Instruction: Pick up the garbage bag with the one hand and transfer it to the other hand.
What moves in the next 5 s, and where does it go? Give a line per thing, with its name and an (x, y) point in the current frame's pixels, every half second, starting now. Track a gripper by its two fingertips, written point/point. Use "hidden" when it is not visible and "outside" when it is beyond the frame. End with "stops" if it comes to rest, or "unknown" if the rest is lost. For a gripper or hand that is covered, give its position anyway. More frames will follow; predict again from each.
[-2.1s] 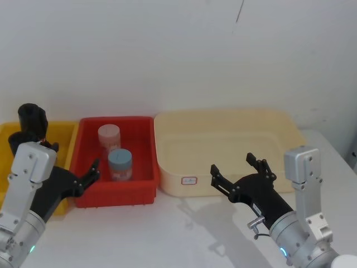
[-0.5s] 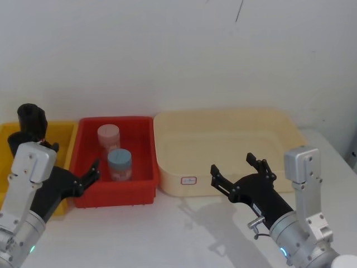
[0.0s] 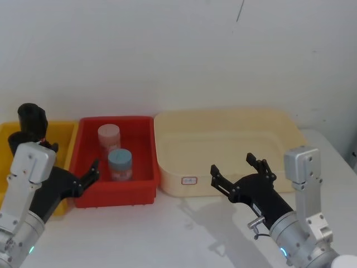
black garbage bag roll: (32, 166) (32, 166) (32, 166) (33, 165) (33, 165) (31, 163) (29, 162) (29, 153) (33, 116) (57, 104) (87, 97)
left gripper: (56, 145)/(97, 160) (38, 152)/(81, 166) (9, 155)/(54, 166) (6, 150)/(49, 162) (3, 145)/(44, 157) (9, 145)/(40, 155) (9, 145)/(38, 155) (11, 136)/(38, 146) (14, 98)/(38, 109) (39, 85)/(62, 96) (69, 78)/(92, 89)
right gripper: (214, 166)/(249, 155) (214, 166)/(249, 155) (214, 166)/(249, 155) (214, 166)/(250, 155) (215, 166)/(251, 155) (215, 166)/(251, 155) (215, 166)/(251, 155) (215, 166)/(250, 155) (213, 166)/(249, 154) (198, 163)/(233, 149) (180, 160)/(214, 144)

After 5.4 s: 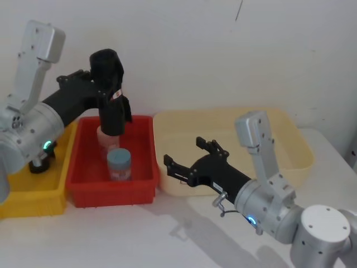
black garbage bag roll: (110, 92) (125, 93) (136, 95) (145, 102) (151, 106) (155, 109) (155, 109) (154, 109) (163, 102) (175, 108) (182, 125)
left gripper: (93, 72)/(116, 83) (108, 73)/(131, 83) (117, 75)/(140, 85) (126, 79)/(148, 89) (131, 84)/(153, 93) (135, 87)/(158, 96) (136, 85)/(159, 96) (137, 84)/(160, 95) (128, 79)/(166, 94) (104, 76)/(143, 82) (74, 95)/(113, 100)
right gripper: (166, 157)/(199, 139) (152, 145)/(184, 127) (147, 140)/(178, 119) (142, 140)/(173, 117) (137, 139)/(169, 116) (134, 137)/(165, 116) (136, 136)/(164, 118) (137, 134)/(162, 121) (146, 127)/(170, 116) (158, 130)/(182, 119) (171, 147)/(193, 136)

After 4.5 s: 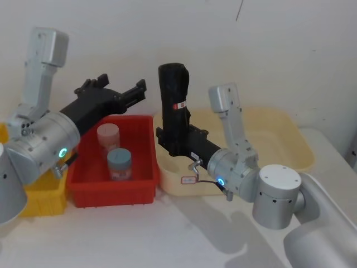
black garbage bag roll: (175, 108) (182, 125) (185, 147) (211, 150) (205, 151) stops
small jar with blue lid: (120, 165) (120, 165) (120, 165) (120, 165) (120, 165) (120, 165) (120, 165) (120, 165) (123, 164) (129, 164) (135, 164)
left gripper: (104, 76)/(143, 82) (74, 95)/(113, 100) (56, 105)/(96, 110) (50, 109)/(91, 114) (49, 110)/(89, 114) (49, 110)/(89, 115) (50, 110)/(90, 115) stops
right gripper: (158, 130)/(182, 119) (171, 147)/(193, 136) (175, 158)/(199, 142) (174, 156)/(201, 141) (161, 156)/(190, 140) (137, 151)/(165, 132) (118, 157)/(148, 140) (106, 166)/(136, 147) (102, 166)/(132, 147) (104, 164)/(134, 145) (107, 162)/(135, 142)

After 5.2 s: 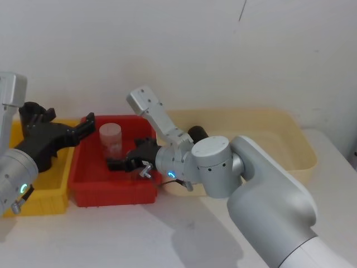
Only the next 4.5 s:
small jar with blue lid: (138, 164) (137, 164) (135, 165) (140, 154) (152, 134) (163, 123) (170, 141) (177, 160) (185, 169) (185, 171)
right gripper: (108, 161)/(136, 141) (113, 166)/(141, 144) (116, 167)/(139, 148) (124, 153)/(145, 136) (137, 129)/(159, 114) (151, 111)/(175, 97) (171, 121)/(198, 104) (191, 130)/(222, 110) (192, 139)/(224, 120) (180, 146)/(212, 131)

